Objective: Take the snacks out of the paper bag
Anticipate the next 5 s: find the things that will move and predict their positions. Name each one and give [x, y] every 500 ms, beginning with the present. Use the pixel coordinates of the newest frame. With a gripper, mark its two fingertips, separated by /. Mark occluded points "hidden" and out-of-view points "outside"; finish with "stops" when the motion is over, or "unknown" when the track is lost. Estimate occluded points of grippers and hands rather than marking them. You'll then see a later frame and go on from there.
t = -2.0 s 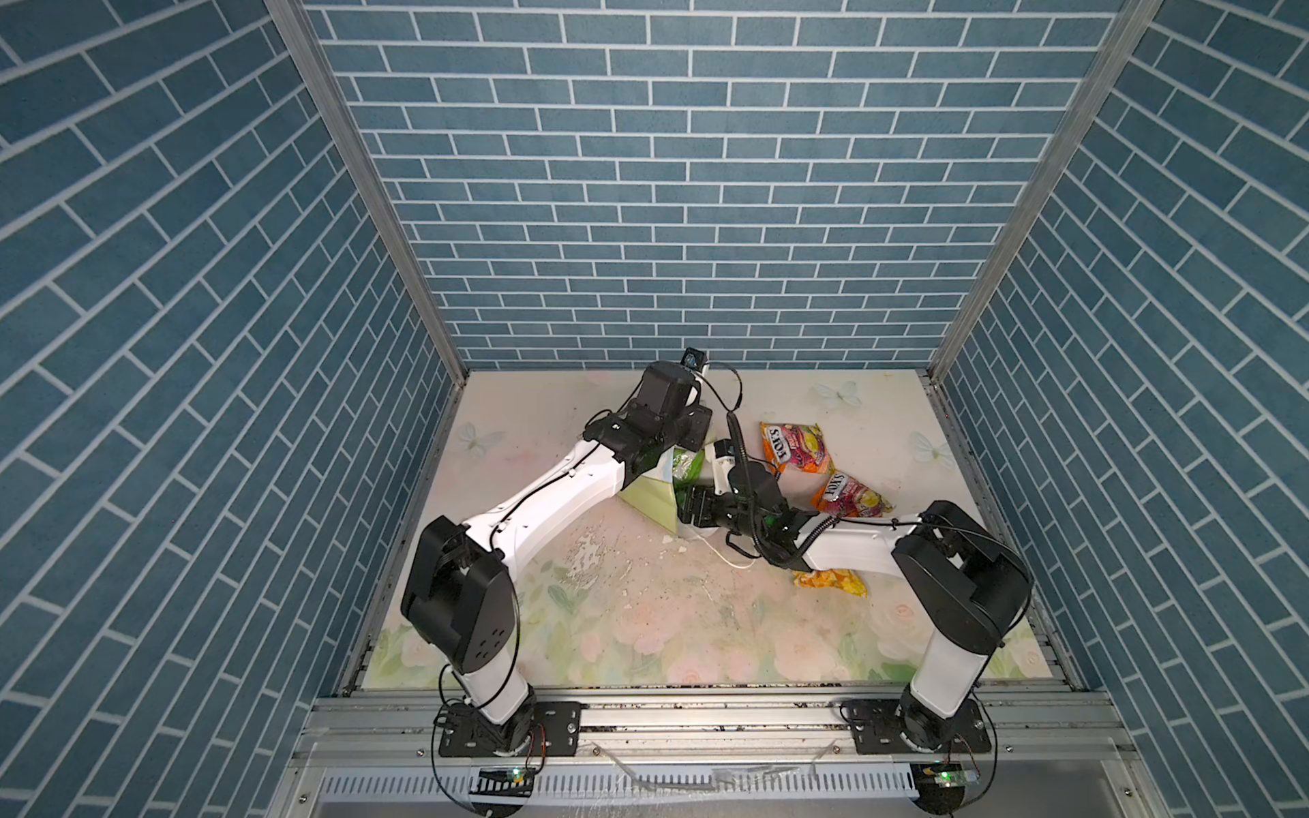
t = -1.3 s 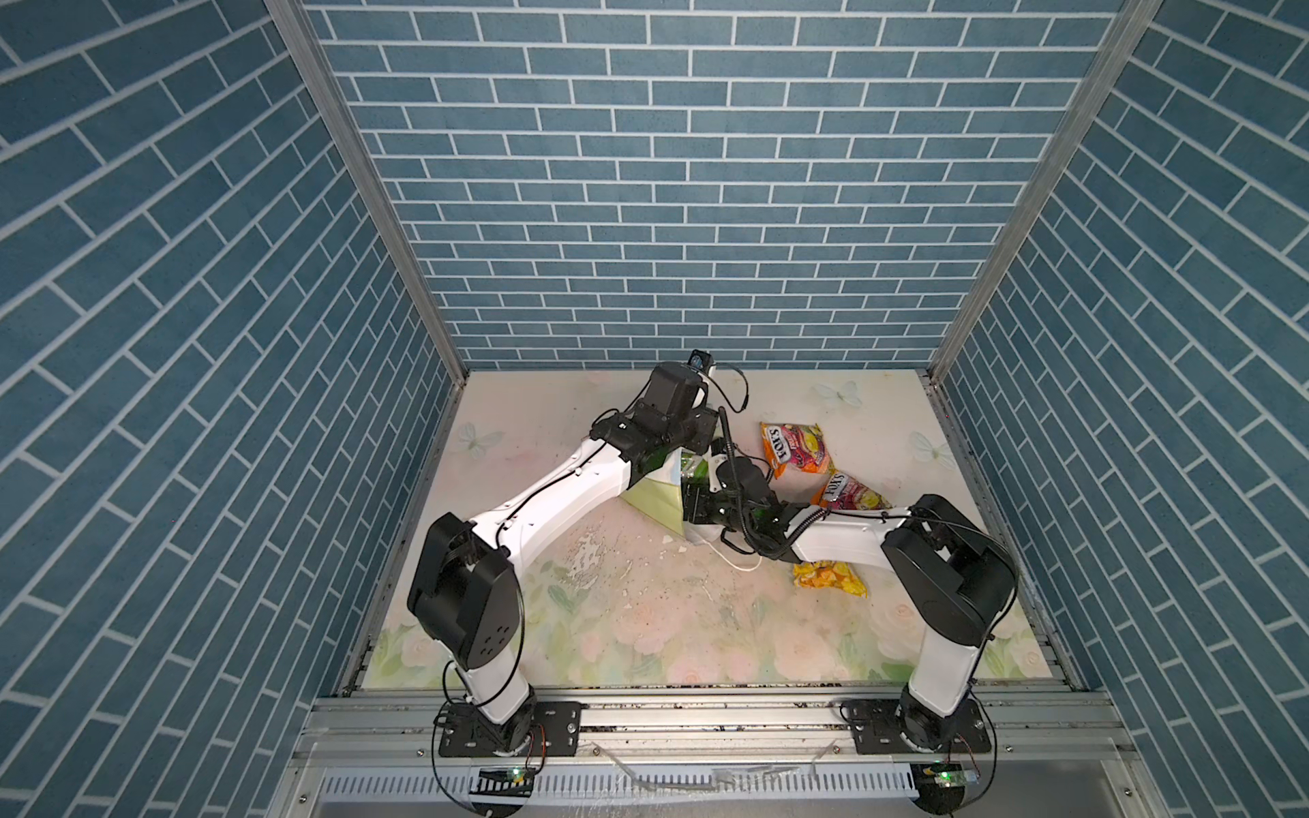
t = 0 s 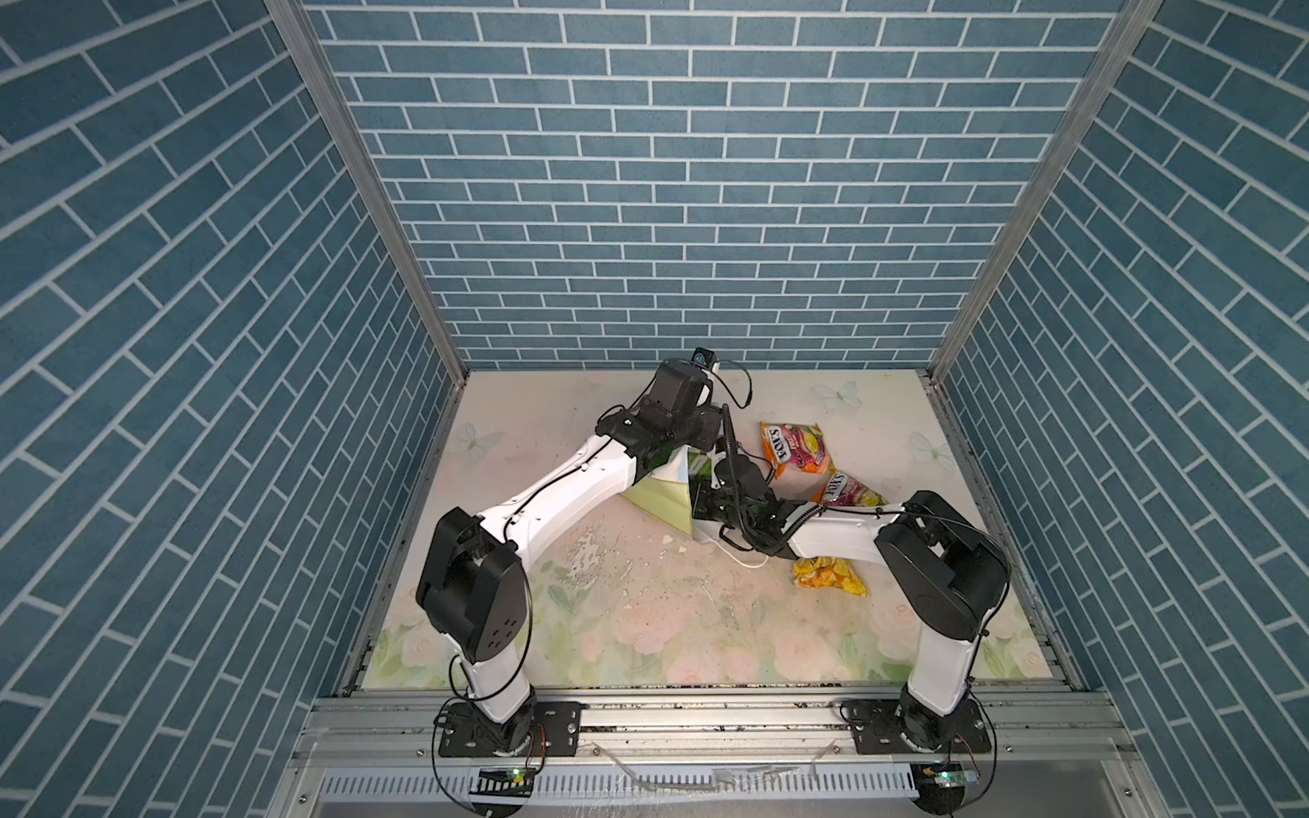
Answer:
green snack bag: [687, 468] [687, 468] [690, 470] [695, 472] [701, 472] [709, 471] [716, 469] [730, 462] [744, 462] [759, 464] [781, 458]
robot's left gripper: [709, 412]/[711, 413] [709, 413]/[710, 414] [708, 411]/[710, 412] [708, 411]/[709, 411] [706, 410]/[708, 411] [705, 409]/[706, 410] [704, 409]/[706, 409] [703, 409]/[704, 409] [701, 409]/[702, 409] [698, 407]/[699, 407] [680, 405]/[681, 405]
robot's right gripper: [676, 490]/[690, 492] [684, 490]/[684, 490] [694, 487]/[695, 488] [702, 484]/[703, 484] [712, 480]/[712, 480] [721, 475]/[722, 475] [732, 473]/[733, 473] [749, 465]/[749, 465] [771, 467]/[772, 467] [791, 467]/[792, 467] [810, 470]/[810, 470]

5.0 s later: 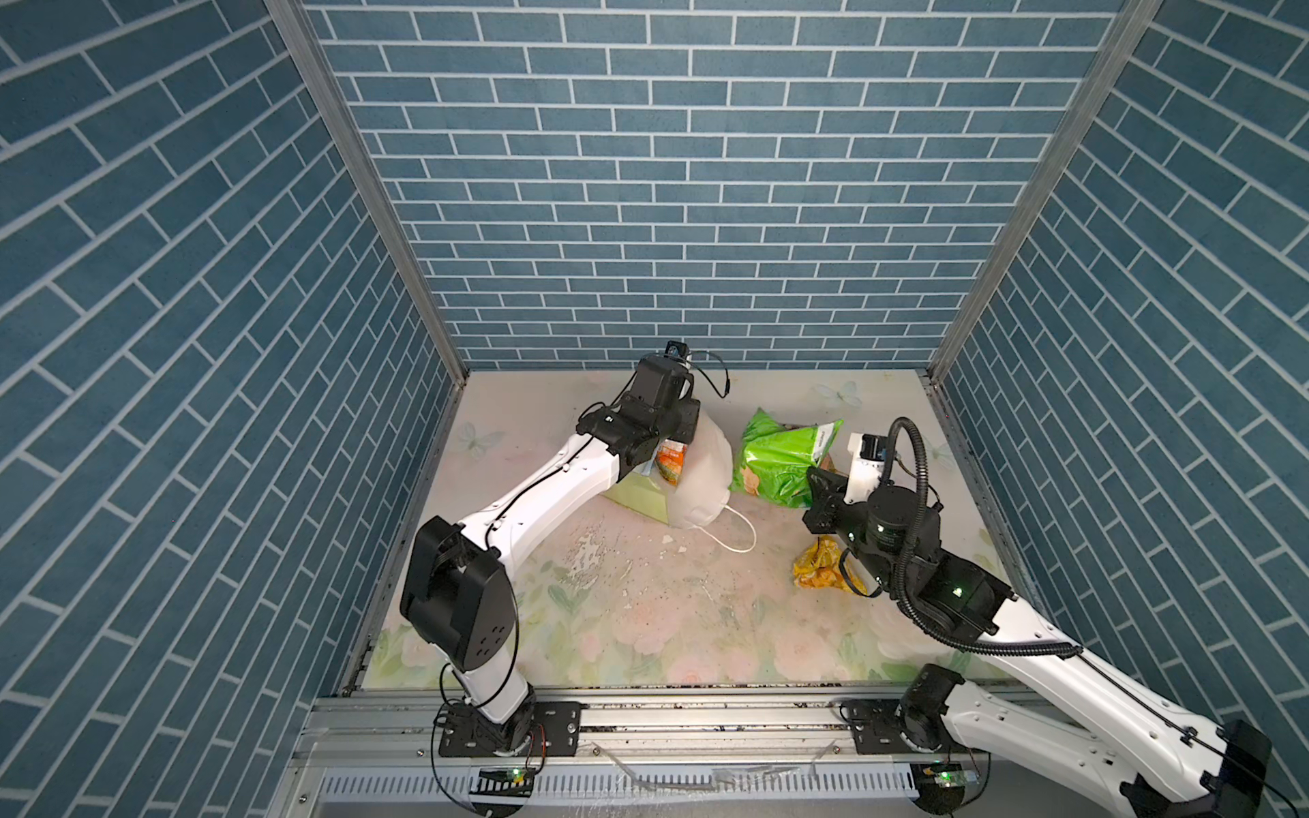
paper bag: [669, 472] [640, 481] [622, 503] [630, 498] [628, 499] [628, 501] [628, 501] [629, 498] [614, 481] [617, 460] [605, 442]
green snack bag: [781, 458] [803, 438] [837, 425] [848, 429] [866, 432] [879, 437] [888, 445] [892, 458] stops
orange and white snack bag: [669, 460] [643, 465] [642, 481] [642, 479] [644, 481] [644, 483] [644, 483] [644, 482] [641, 468] [636, 453] [618, 434]
robot's left gripper: [680, 405]/[681, 405] [643, 404]/[645, 405] [628, 409]/[629, 409] [627, 413]/[628, 413] [632, 415]/[633, 415] [633, 415]/[634, 415] [633, 415]/[634, 415] [634, 416]/[635, 416] [640, 398]/[642, 398] [623, 384]/[625, 384] [591, 368]/[593, 368]
robot's right gripper: [810, 470]/[810, 470] [825, 450]/[826, 450] [849, 434]/[850, 434] [860, 430]/[860, 430] [871, 429]/[871, 429] [873, 417]/[873, 417] [847, 415]/[875, 421] [820, 402]/[850, 410] [771, 421]/[798, 423] [754, 430]/[779, 429] [731, 434]/[754, 432]

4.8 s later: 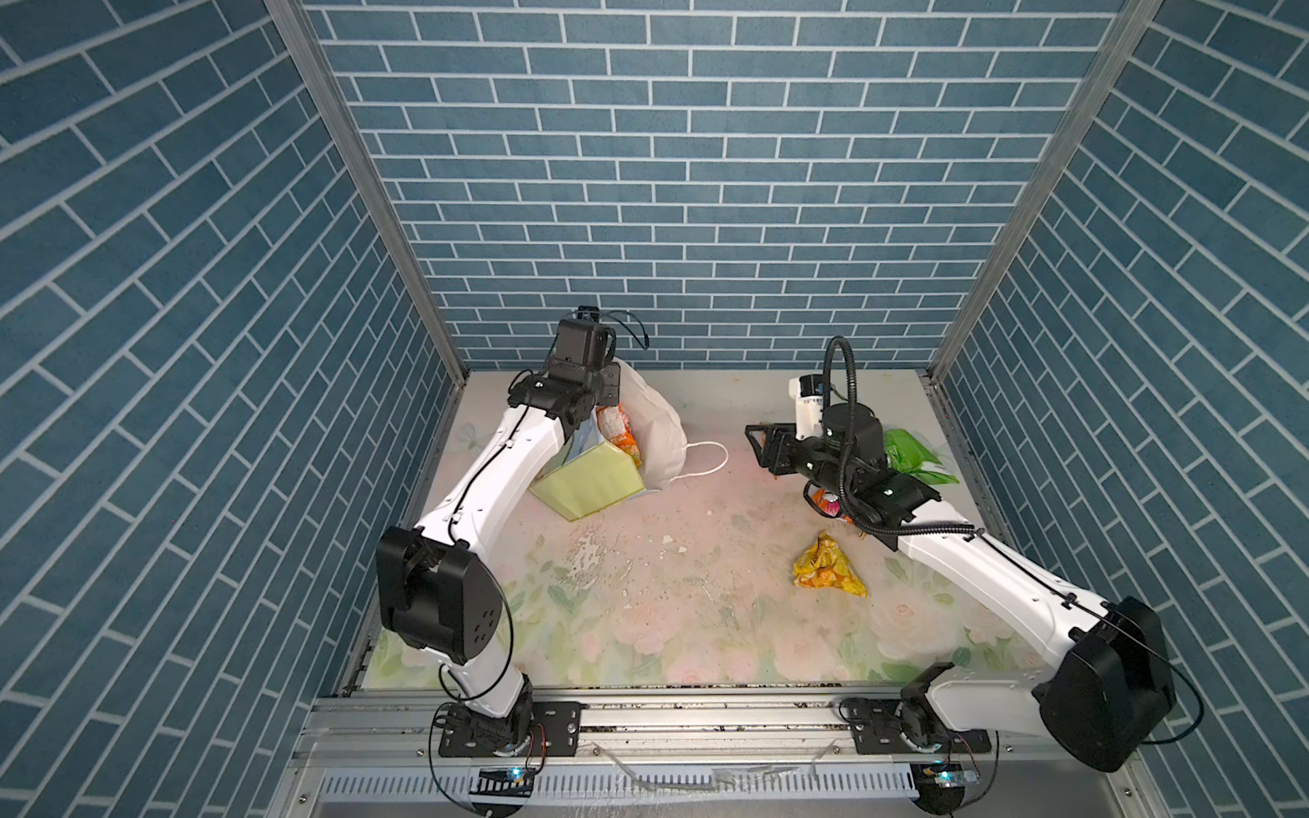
paper bag: [608, 446] [601, 436] [629, 446] [642, 454] [646, 458] [649, 460] [652, 462] stops
orange and white snack bag: [618, 436] [618, 431] [642, 442] [656, 446] [661, 447] [665, 450] [669, 452] [675, 455] [679, 458] hidden hidden
robot's left gripper: [594, 373]/[596, 374] [609, 367]/[610, 367] [644, 382]/[645, 383] [658, 389]/[659, 389] [664, 391]/[665, 391] [669, 395]/[671, 396] [676, 400]/[677, 400] [684, 404]/[686, 405] [692, 407]/[693, 407] stops
robot's right gripper: [745, 430]/[770, 428] [705, 445]/[728, 440] [676, 465]/[693, 458] [676, 471]/[687, 467] [673, 482]/[685, 479] [670, 480]/[689, 477] [671, 478]/[694, 475] [670, 472]/[696, 469] [671, 465]/[698, 463] [666, 464]/[693, 462] [668, 460]/[683, 460]

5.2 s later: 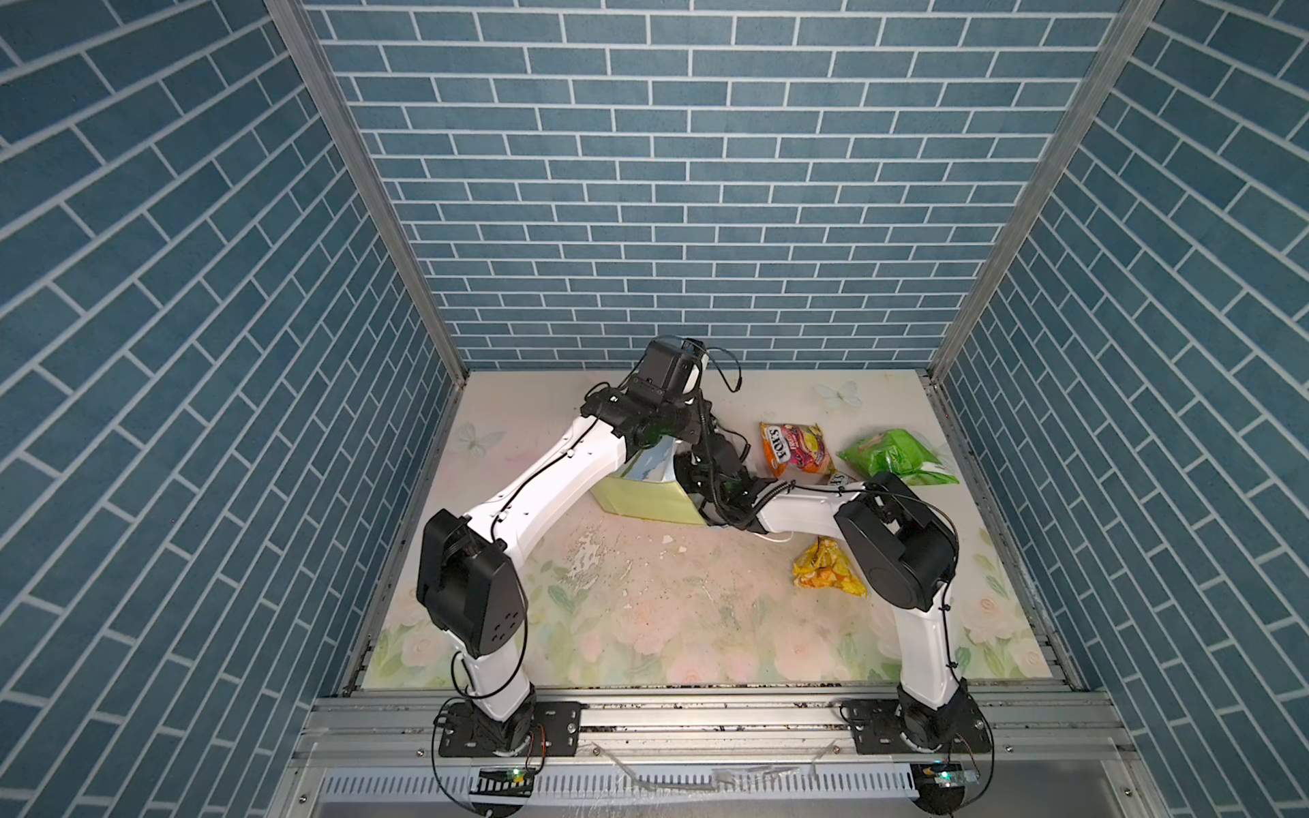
orange and white snack bag: hidden hidden [687, 456] [691, 454] [695, 452] [704, 447] [711, 442] [724, 436] [731, 434] [734, 430] [735, 415]
robot's left gripper: [697, 412]/[698, 413] [699, 412]/[700, 413] [701, 409]/[702, 410] [699, 408]/[700, 408] [697, 406]/[698, 407] [695, 405]/[696, 406] [694, 405]/[695, 406] [690, 403]/[692, 403] [690, 401]/[691, 402] [682, 399]/[683, 400] [674, 398]/[675, 398]
robot's right gripper: [674, 460]/[677, 460] [680, 460]/[680, 460] [689, 457]/[689, 457] [692, 457]/[693, 457] [696, 454]/[697, 454] [702, 448]/[702, 448] [710, 445]/[711, 445] [725, 441]/[725, 441] [734, 443]/[735, 443] [739, 439]/[740, 439] [741, 426]/[742, 426]

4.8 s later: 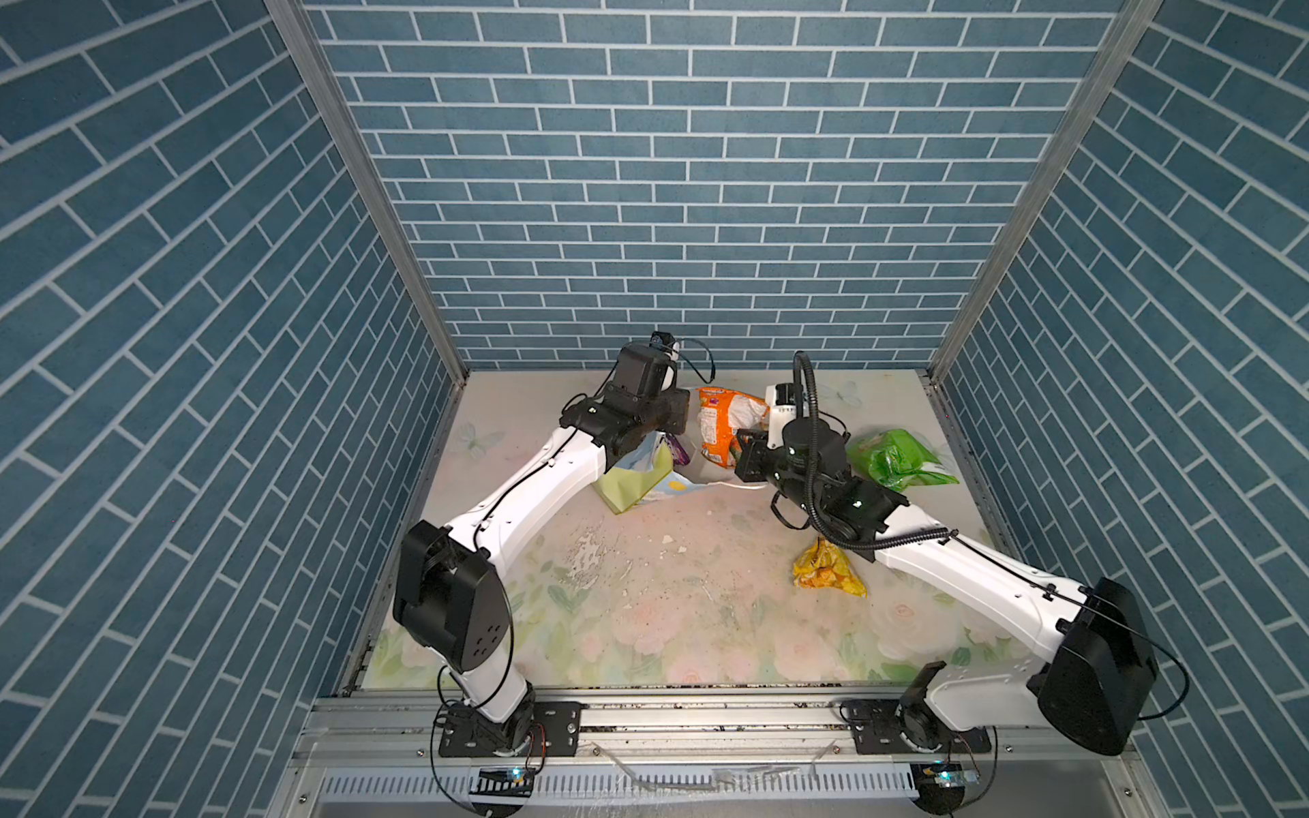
orange and white snack bag: [732, 425] [738, 399] [765, 383] [815, 379] [856, 421] [853, 450] [830, 476] [822, 482] [814, 486] [806, 483] [802, 476]
robot's left gripper: [676, 399]/[677, 399] [671, 397]/[673, 397] [667, 398]/[668, 398] [656, 397]/[658, 397] stops
robot's right gripper: [740, 432]/[740, 432] [745, 408]/[746, 408] [762, 391]/[762, 391] [817, 387]/[817, 387] [863, 439]/[864, 439] [858, 462]/[859, 462] [830, 477]/[831, 477] [816, 480]/[817, 481] [810, 487]/[811, 488] [803, 479]/[804, 479] [799, 472]/[807, 474]

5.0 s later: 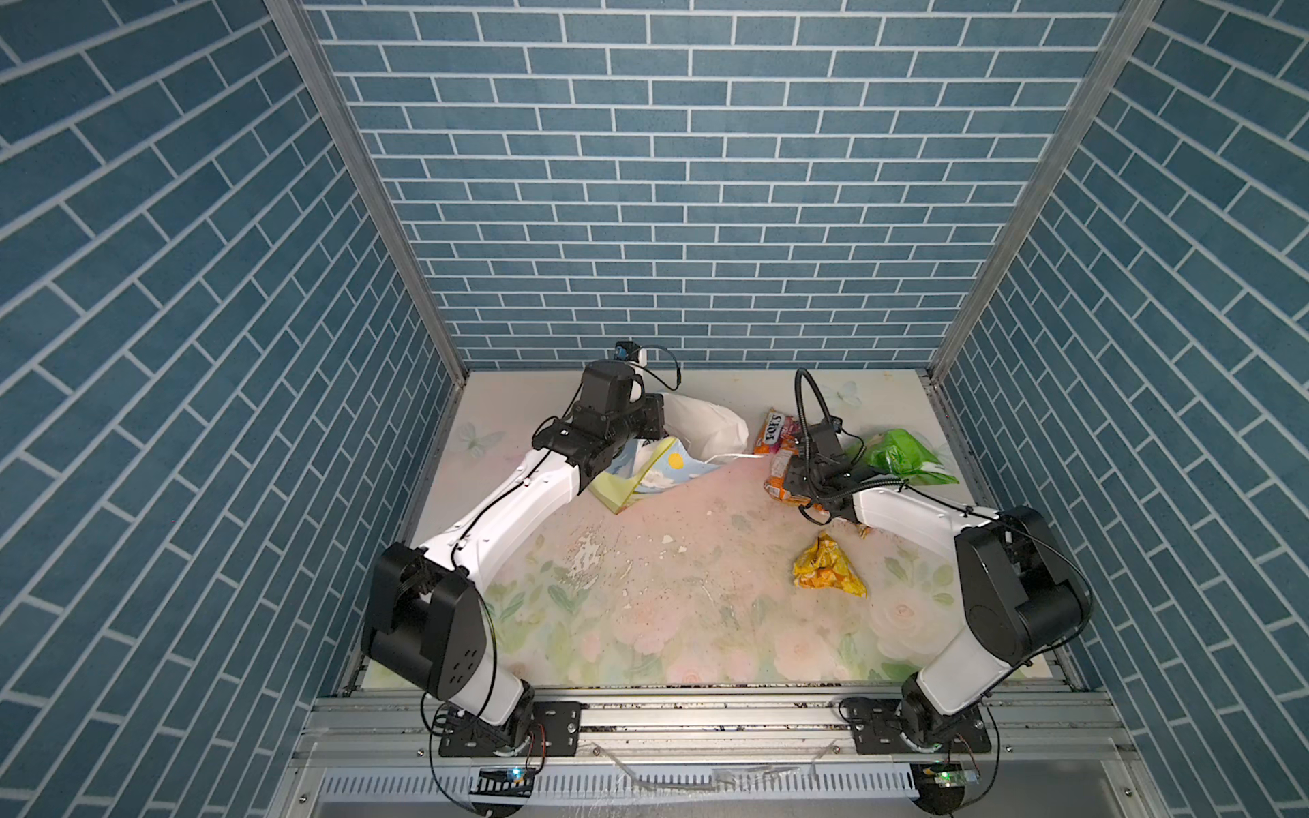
paper bag: [669, 450] [669, 450] [665, 448] [654, 440] [636, 427] [634, 430] [631, 432] [648, 436] [657, 439] [657, 445] [663, 454]
robot's left gripper: [656, 403]/[658, 403] [655, 402]/[657, 403] [651, 401]/[653, 401] [644, 392]/[646, 392] [605, 377]/[607, 377] [568, 333]/[570, 333] [610, 355]/[611, 356] [661, 377]/[663, 377] [670, 385]/[671, 386] [676, 386]/[677, 387] [700, 393]/[701, 394]
robot's right gripper: [799, 472]/[807, 474] [784, 444]/[823, 456] [758, 426]/[795, 431] [717, 419]/[755, 413] [716, 417]/[754, 408] [711, 421]/[750, 413] [707, 430]/[743, 423] [702, 442]/[731, 439] [684, 465]/[699, 463] [669, 482]/[683, 478] [667, 487]/[682, 482]

